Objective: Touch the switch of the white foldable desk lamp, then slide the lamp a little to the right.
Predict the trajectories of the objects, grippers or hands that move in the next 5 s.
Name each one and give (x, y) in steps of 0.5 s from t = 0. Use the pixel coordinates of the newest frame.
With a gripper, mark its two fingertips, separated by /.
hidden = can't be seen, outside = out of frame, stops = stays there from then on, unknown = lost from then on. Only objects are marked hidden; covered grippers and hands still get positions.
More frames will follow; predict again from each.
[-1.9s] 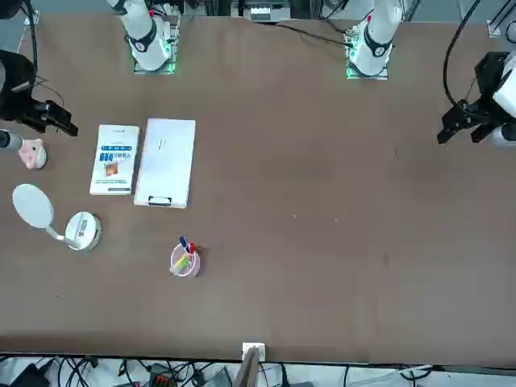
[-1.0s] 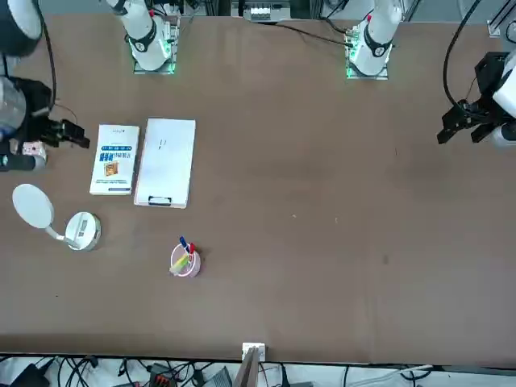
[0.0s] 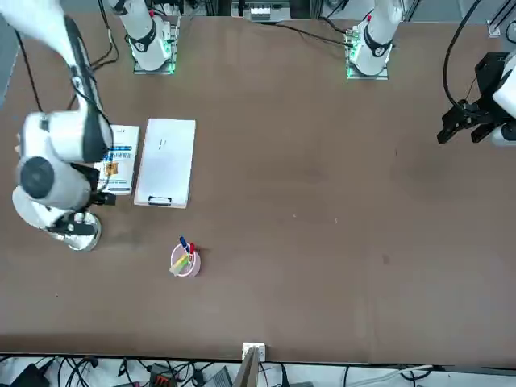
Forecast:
left gripper: (114, 202)/(87, 202) (124, 212)/(100, 212) (124, 215)/(101, 215) (123, 219)/(101, 219) (123, 221)/(101, 221) (122, 223)/(100, 223) (121, 224)/(100, 224) (120, 226)/(99, 226) (119, 227)/(99, 227) (117, 225)/(97, 225) (110, 226)/(92, 224)

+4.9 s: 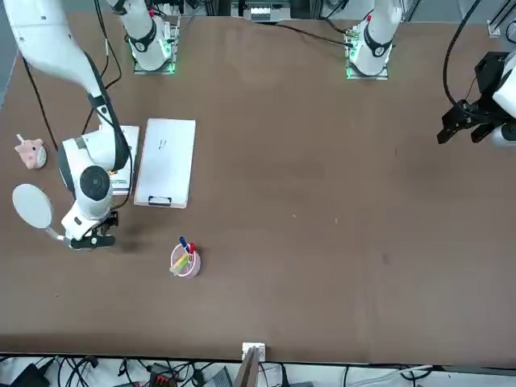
white foldable desk lamp: (56, 219) (56, 219) (56, 219) (56, 219) (56, 219) (56, 219) (56, 219) (56, 219) (54, 218) (53, 218) (47, 207)
left gripper: (115, 223)/(95, 223) (97, 234)/(83, 225) (79, 245)/(70, 227) (61, 256)/(58, 228) (71, 258)/(67, 233) (72, 260)/(67, 235) (71, 260)/(67, 237) (69, 256)/(66, 237) (69, 254)/(65, 239) (69, 254)/(65, 239) (54, 240)/(54, 227)

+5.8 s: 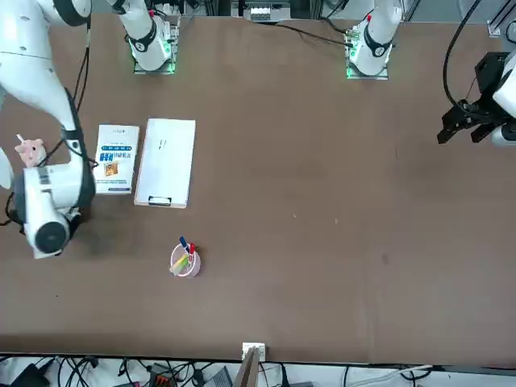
white foldable desk lamp: (37, 190) (33, 180) (36, 177) (40, 177) (44, 180) (46, 183) stops
left gripper: (32, 219)/(37, 208) (30, 207)/(34, 196) (31, 205)/(36, 194) (34, 205)/(39, 194) (36, 206)/(41, 196) (34, 213)/(44, 197) (31, 240)/(45, 218) (33, 241)/(51, 218) (46, 197)/(51, 181) (62, 141)/(47, 135) (78, 85)/(44, 89)

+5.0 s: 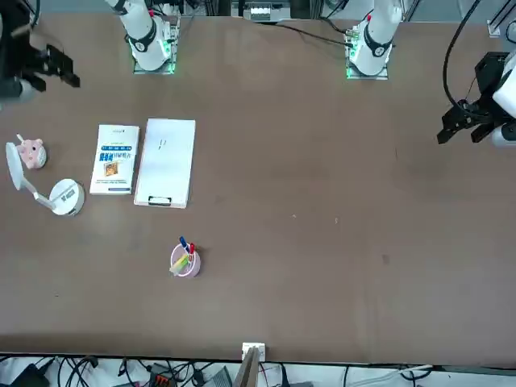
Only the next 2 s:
left gripper: (78, 85)/(44, 89) (75, 100)/(41, 100) (72, 115)/(38, 112) (71, 127)/(37, 123) (72, 137)/(39, 132)

